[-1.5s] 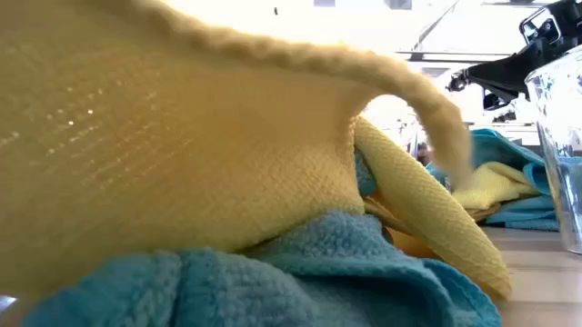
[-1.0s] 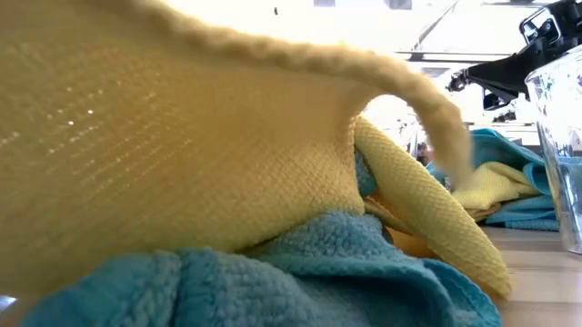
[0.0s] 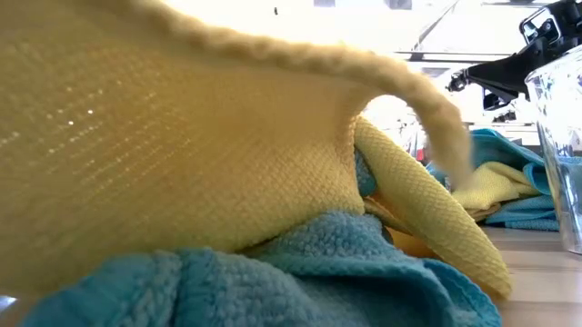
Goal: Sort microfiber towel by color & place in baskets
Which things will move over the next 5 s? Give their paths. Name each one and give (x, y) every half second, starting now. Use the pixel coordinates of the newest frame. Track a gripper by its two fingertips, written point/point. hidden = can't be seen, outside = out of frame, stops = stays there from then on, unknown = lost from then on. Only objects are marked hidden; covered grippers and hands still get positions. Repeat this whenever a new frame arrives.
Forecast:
blue microfiber towel: hidden hidden hidden hidden hidden hidden hidden hidden hidden (246, 50) (269, 53)
robot's left gripper: (159, 69)/(159, 69) (159, 69)/(159, 69) (162, 54)/(162, 54) (181, 31)/(181, 31) (165, 57)/(165, 56) (131, 108)/(140, 107) (103, 166)/(115, 165) (108, 173)/(109, 173) (145, 87)/(145, 87) (230, 12)/(230, 12) outside

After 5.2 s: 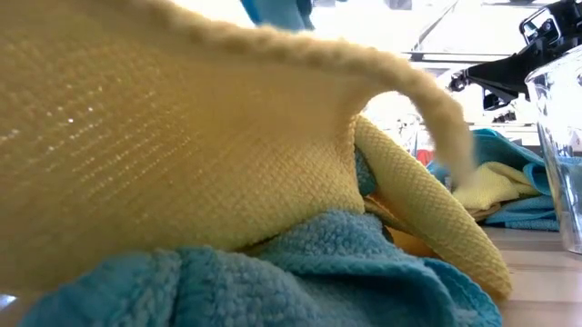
blue microfiber towel: (284, 55) (304, 86) (324, 117) (336, 136) hidden hidden hidden hidden hidden hidden hidden
robot's left gripper: outside (296, 35)/(296, 35) (312, 64)/(312, 64) (338, 68)/(338, 68) (269, 113)/(269, 113) (259, 151)/(259, 151) (255, 192)/(255, 192) (264, 183)/(260, 185) (274, 140)/(273, 139) (257, 101)/(259, 98) (231, 54)/(232, 48)

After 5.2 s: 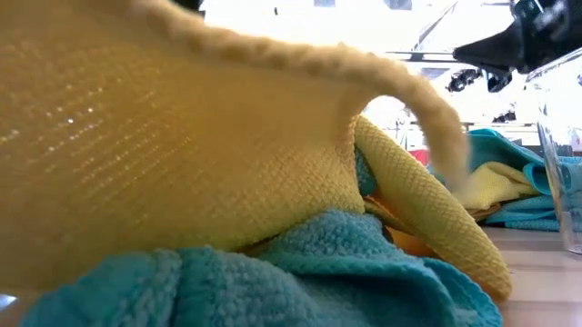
yellow microfiber towel: hidden hidden hidden hidden hidden hidden (355, 123) (455, 56) (555, 59) hidden hidden
robot's left gripper: (205, 66)/(206, 60) (136, 100)/(132, 93) (123, 101)/(118, 94) (121, 100)/(116, 93) (125, 101)/(120, 94) (123, 105)/(118, 98) (112, 116)/(105, 109) (115, 115)/(109, 108) (114, 112)/(108, 104) (114, 109)/(108, 100) (122, 106)/(116, 97)
robot's right gripper: (453, 53)/(453, 53) (389, 67)/(389, 67) (334, 112)/(334, 112) (320, 154)/(330, 155) (318, 173)/(335, 174) (332, 156)/(332, 156) (354, 56)/(354, 56) outside outside outside outside

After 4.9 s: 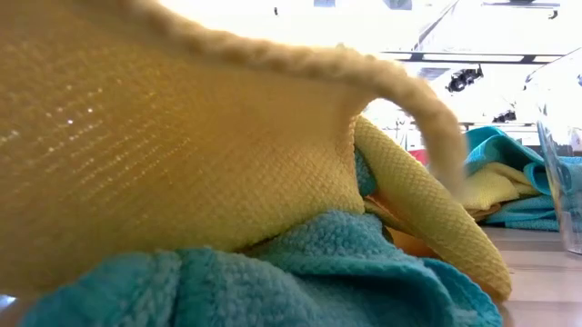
robot's left gripper: (120, 106)/(113, 97) (125, 106)/(116, 98) (126, 106)/(114, 99) (128, 106)/(117, 100) (129, 106)/(118, 100) (142, 106)/(132, 103) (141, 107)/(133, 102) (141, 107)/(133, 102) (141, 107)/(133, 102) (146, 107)/(138, 103) (146, 107)/(139, 103)

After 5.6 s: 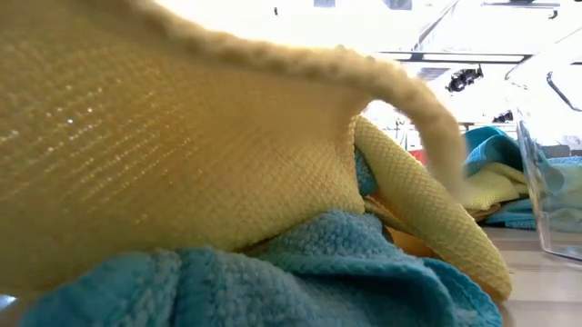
robot's left gripper: (146, 107)/(139, 103) (146, 107)/(139, 103) (146, 107)/(139, 103) (146, 107)/(138, 103) (146, 107)/(138, 103) (146, 107)/(139, 103) (146, 107)/(138, 103) (150, 104)/(142, 100) (160, 64)/(158, 56) (158, 62)/(163, 52) (73, 80)/(83, 73)
robot's right gripper: outside outside outside outside outside outside outside outside (546, 25)/(553, 27) (529, 76)/(529, 76) (538, 115)/(538, 115)

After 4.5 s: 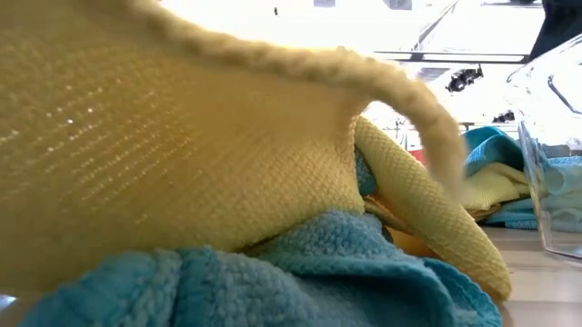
blue microfiber towel: hidden hidden hidden hidden hidden (182, 45) (252, 44) (313, 44) (337, 44) (344, 56) hidden
robot's left gripper: (158, 62)/(163, 52) (73, 80)/(83, 73) (3, 140)/(5, 137) outside outside outside outside outside outside (331, 6)/(331, 6) (337, 70)/(337, 70)
robot's right gripper: (529, 76)/(529, 76) (538, 115)/(538, 115) (533, 114)/(533, 114) stops

